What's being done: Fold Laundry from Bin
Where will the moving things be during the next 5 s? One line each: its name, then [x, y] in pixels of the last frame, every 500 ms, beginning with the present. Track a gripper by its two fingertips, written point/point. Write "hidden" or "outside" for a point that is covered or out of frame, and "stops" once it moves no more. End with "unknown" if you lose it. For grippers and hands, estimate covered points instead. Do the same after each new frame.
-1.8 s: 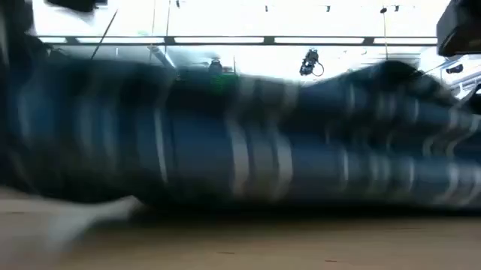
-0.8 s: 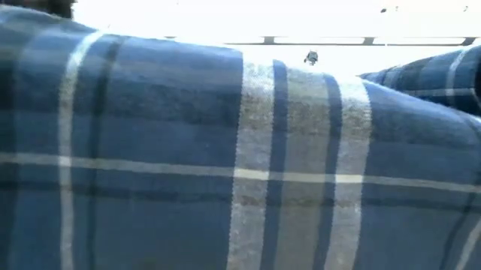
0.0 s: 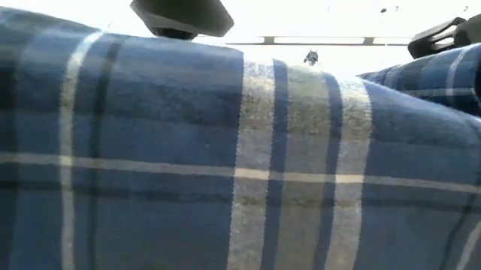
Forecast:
blue plaid garment: [240, 154] [232, 157] [232, 157] [235, 150] [238, 142] [240, 135] [240, 136] [240, 137] [240, 138] [240, 147] [240, 167]
robot's left gripper: [234, 24]/outside [229, 49]/[208, 8] [214, 60]/[209, 28] outside [208, 17]/outside [189, 43]/[185, 24] [181, 48]/[175, 31] [175, 49]/[169, 31] [182, 59]/[180, 43] [208, 83]/[217, 73] [215, 98]/[225, 93]
robot's right gripper: outside/[479, 127] outside [459, 68]/[417, 81] outside/[460, 202] outside outside/[477, 136] outside outside [310, 55]/[310, 55] [295, 108]/[295, 108] [298, 82]/[298, 82]

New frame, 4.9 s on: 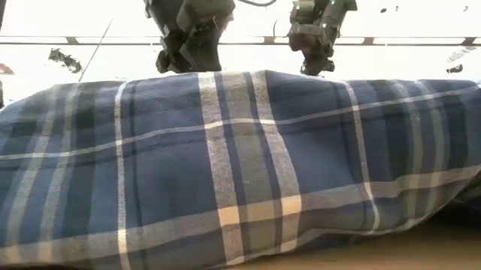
robot's left gripper: [215, 96]/[224, 91] [214, 100]/[223, 95] [183, 104]/[187, 102] [199, 94]/[202, 89] [198, 95]/[202, 90] [194, 97]/[198, 92] [195, 101]/[200, 97] [196, 101]/[200, 98] [219, 80]/[215, 74] [251, 41]/[246, 29] [238, 14]/outside
robot's right gripper: [305, 84]/[305, 84] [309, 118]/[313, 120] [319, 116]/[317, 121] [335, 154]/[326, 153] [339, 167]/[331, 166] [321, 127]/[321, 127] [257, 125]/[257, 124] [270, 96]/[276, 103] [290, 50]/[294, 62] [329, 12]/[330, 31] [400, 81]/[375, 93]

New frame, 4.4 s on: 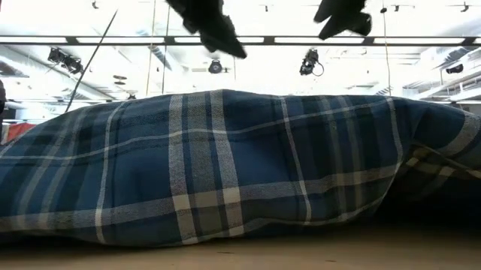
blue plaid garment: [247, 168] [247, 168] [247, 168] [247, 169] [247, 170] [250, 167] [259, 152] [256, 151] [254, 157] [252, 167] [253, 170]
robot's left gripper: [247, 55]/[243, 46] [240, 15]/outside [243, 102]/[226, 93] [212, 125]/[184, 119] [207, 156]/[190, 158] [256, 35]/[256, 35] outside outside [262, 14]/[262, 14] [237, 80]/[237, 80] [231, 123]/[233, 122]
robot's right gripper: [318, 22]/[322, 39] [395, 52]/[372, 71] [397, 139]/[372, 135] [410, 139]/[386, 137] [437, 136]/[413, 136] [421, 56]/[409, 64] [382, 20]/[374, 41] [361, 52]/[364, 60] [343, 47]/[343, 48] [313, 87]/[314, 87] [305, 133]/[305, 133]

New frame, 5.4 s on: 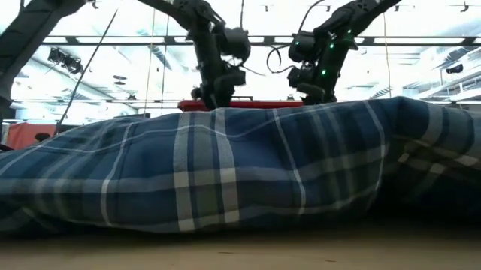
robot's left gripper: [219, 123]/[227, 122] [232, 72]/[239, 66] [242, 114]/[252, 109] [248, 151]/[258, 146] [261, 148]/[264, 146] [255, 147]/[255, 147] [240, 132]/[240, 132] [233, 87]/[233, 86] [236, 40]/[224, 11] [120, 86]/[28, 41] [97, 161]/outside
robot's right gripper: [305, 127]/[309, 127] [304, 104]/[311, 105] [309, 129]/[316, 130] [304, 127]/[313, 130] [305, 127]/[315, 130] [308, 128]/[317, 131] [312, 129]/[321, 132] [311, 82]/[317, 91] [373, 43]/[362, 65] [475, 47]/[413, 79] outside/[424, 47]

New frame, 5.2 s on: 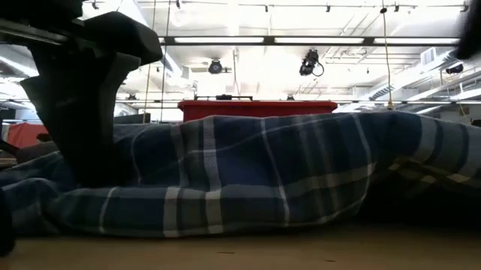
blue plaid garment: [256, 176] [256, 179] [253, 151] [248, 101] [307, 106] [331, 141] [335, 155] [340, 160] stops
robot's left gripper: [114, 189]/[32, 240] [104, 229]/[101, 232] [57, 168]/[56, 168] outside [204, 28]/[204, 28] [243, 90]/[243, 90] [241, 125]/[242, 124] [230, 115]/[239, 103] [227, 134]/[243, 113] [207, 141]/[240, 120] [225, 168]/[265, 136]
robot's right gripper: outside/[467, 59] outside outside outside outside [392, 100]/[393, 100] [382, 142]/[383, 142] [370, 123]/[388, 130] [370, 57]/[392, 81] [397, 52]/[426, 80] [399, 127]/[447, 162]

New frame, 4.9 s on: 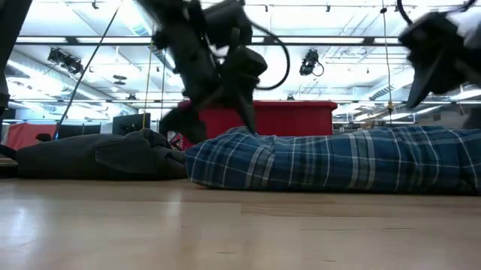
blue plaid garment: [340, 160] [322, 161] [307, 165] [266, 130] [216, 111] [180, 99] [155, 108] [138, 122] [129, 127] [122, 128] [116, 127]
robot's left gripper: [216, 157]/[256, 131] [238, 187]/[274, 150] [267, 173]/[271, 168] [257, 97]/[258, 95] [190, 85]/[191, 84] [163, 72]/[164, 71] [126, 104]/[127, 103] [92, 121]/[97, 118] [88, 107]/[103, 99] [128, 61]/[139, 50] [95, 130]/[110, 124]
robot's right gripper: [407, 112]/[454, 146] [366, 157]/[405, 191] [346, 173]/[355, 183] [313, 111]/[315, 113] [255, 77]/[256, 78] [203, 69]/[203, 70] [181, 96]/[182, 97] [184, 122]/[187, 125] [167, 100]/[184, 123] [198, 87]/[217, 107] [197, 89]/[214, 110]

